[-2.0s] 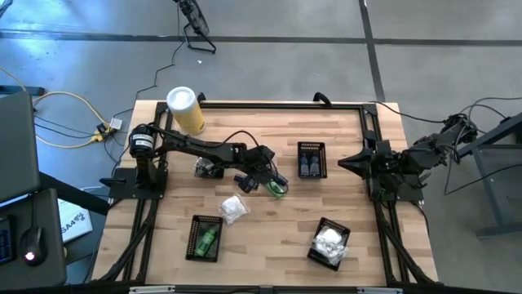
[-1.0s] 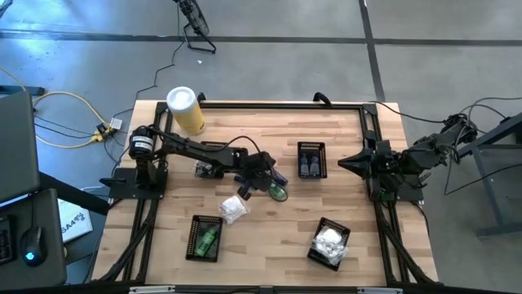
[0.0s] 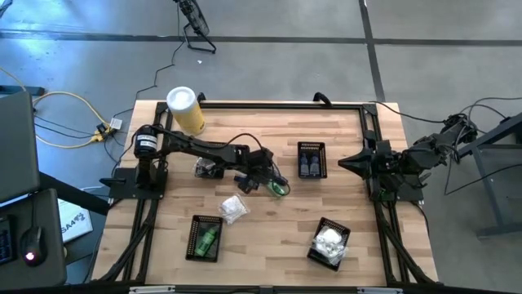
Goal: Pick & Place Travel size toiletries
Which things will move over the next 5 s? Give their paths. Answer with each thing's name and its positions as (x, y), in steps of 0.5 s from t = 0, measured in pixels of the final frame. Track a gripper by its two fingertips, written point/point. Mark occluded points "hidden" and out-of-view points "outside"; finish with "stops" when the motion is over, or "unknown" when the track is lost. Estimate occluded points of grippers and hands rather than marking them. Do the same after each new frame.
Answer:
robot's left gripper: (266, 176)/(266, 176) (264, 180)/(264, 180) (271, 178)/(271, 178) (273, 179)/(265, 188) (272, 185)/(264, 195) (274, 186)/(267, 196) (274, 184)/(269, 195) (273, 185)/(270, 194) (273, 185)/(270, 193) (273, 186)/(269, 194) (271, 183)/(266, 191)

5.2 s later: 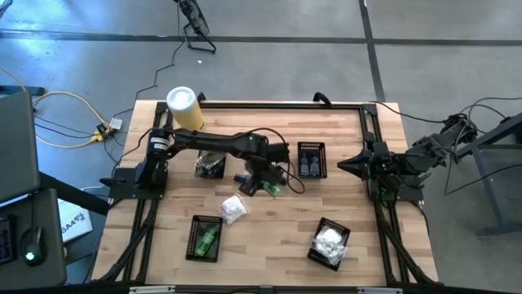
green toiletry tube: (268, 187) (260, 194) (241, 199) (227, 211) (213, 223) (208, 229) stops
robot's left gripper: (268, 182)/(262, 189) (261, 189)/(255, 196) (242, 194)/(237, 203) (218, 208)/(215, 218) (206, 220)/(206, 231) (203, 225)/(201, 235) (203, 224)/(201, 235) (201, 225)/(199, 238) (204, 221)/(202, 227) (239, 197)/(238, 203) (244, 170)/(244, 175)
robot's right gripper: (337, 165)/(337, 164) (337, 163)/(337, 162) (337, 158)/(337, 158) (337, 154)/(337, 153) (333, 155)/(333, 155) (333, 155)/(333, 154) (333, 154)/(333, 154) (332, 156)/(333, 156) (332, 158)/(332, 158) (332, 162)/(332, 161) (332, 165)/(332, 164)

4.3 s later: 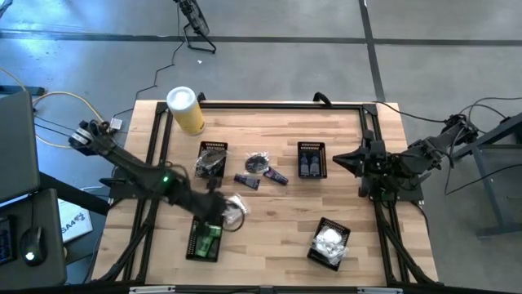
robot's left gripper: (229, 211)/(227, 217) (243, 178)/(243, 183) (246, 163)/(246, 168) (245, 145)/(244, 150) (248, 144)/(246, 152) (256, 139)/(253, 158) (251, 151)/(243, 166) (248, 167)/(238, 180) (244, 172)/(236, 185) stops

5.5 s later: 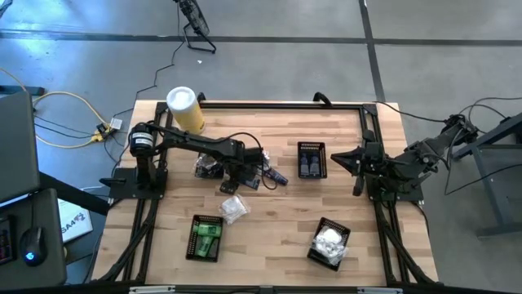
dark blue toiletry tube: (247, 181) (247, 181) (247, 181) (248, 182) (254, 177) (272, 146) (272, 146) (271, 155) (270, 156) stops
robot's left gripper: (240, 174)/(234, 187) (239, 176)/(235, 185) (238, 177)/(235, 184) (238, 177)/(235, 183) (243, 177)/(240, 183) (266, 149)/(263, 155) (264, 148)/(260, 154) (261, 161)/(257, 167) stops
robot's right gripper: (330, 156)/(331, 156) (330, 156)/(331, 156) (330, 156)/(331, 156) (330, 156)/(331, 156) (331, 155)/(331, 155) (331, 153)/(331, 152) (322, 148)/(322, 148) (297, 156)/(297, 156) (284, 162)/(284, 151) (282, 163)/(281, 151) (277, 160)/(276, 153)

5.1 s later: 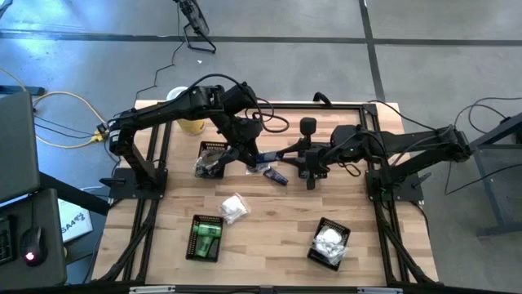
dark blue toiletry tube: (267, 157) (267, 157) (268, 157) (268, 157) (268, 157) (271, 157) (276, 156) (280, 156) (297, 157) (316, 159) (315, 161)
robot's left gripper: (259, 161)/(256, 167) (259, 161)/(255, 167) (259, 161)/(255, 167) (259, 160)/(256, 166) (259, 161)/(256, 167) (259, 160)/(256, 167) (262, 156)/(257, 164) (269, 148)/(262, 161) (276, 129)/(270, 145) (279, 125)/(274, 141) (279, 125)/(274, 141)
robot's right gripper: (277, 158)/(276, 153) (281, 155)/(281, 152) (281, 156)/(281, 153) (280, 156)/(280, 153) (279, 157)/(278, 154) (278, 156)/(278, 156) (278, 156)/(278, 156) (283, 156)/(283, 155) (304, 152)/(304, 152) (320, 156)/(320, 155) (320, 163)/(320, 163)

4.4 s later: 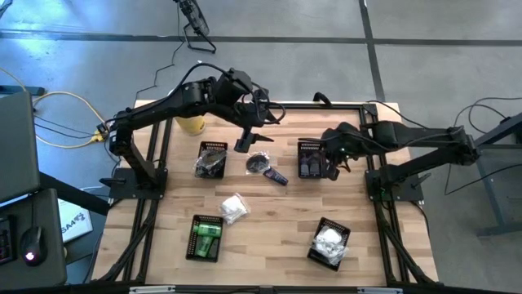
robot's right gripper: (320, 154)/(320, 154) (320, 161)/(320, 161) (315, 161)/(315, 161) (314, 157)/(318, 150) (327, 167)/(328, 166) (329, 174)/(329, 174) (318, 154)/(318, 154) (335, 159)/(335, 159) (333, 158)/(333, 158) (334, 166)/(334, 166) (335, 171)/(336, 171)

